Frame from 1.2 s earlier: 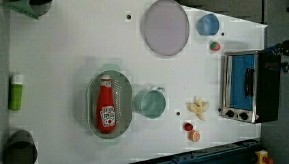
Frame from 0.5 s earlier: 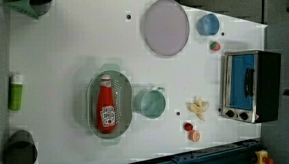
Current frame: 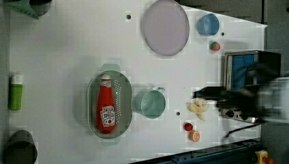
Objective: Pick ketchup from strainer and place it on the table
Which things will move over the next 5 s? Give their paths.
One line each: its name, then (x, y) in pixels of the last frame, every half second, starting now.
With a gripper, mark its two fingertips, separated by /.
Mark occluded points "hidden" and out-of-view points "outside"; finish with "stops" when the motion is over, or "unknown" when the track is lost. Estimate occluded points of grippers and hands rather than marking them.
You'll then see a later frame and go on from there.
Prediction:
red ketchup bottle: (106, 105) (106, 105) (106, 105) (106, 105) (107, 104) (114, 103) (130, 100) (163, 88) (203, 78) (215, 75) (202, 79)
black robot gripper: (193, 94)/(204, 96) (139, 108)/(153, 110) (111, 110)/(127, 112) (102, 108)/(118, 110) (99, 110)/(114, 111) (103, 110)/(119, 111) (119, 107)/(134, 109) (151, 96)/(165, 99) (194, 82)/(206, 85) (208, 77)/(219, 79) (195, 81)/(207, 82)

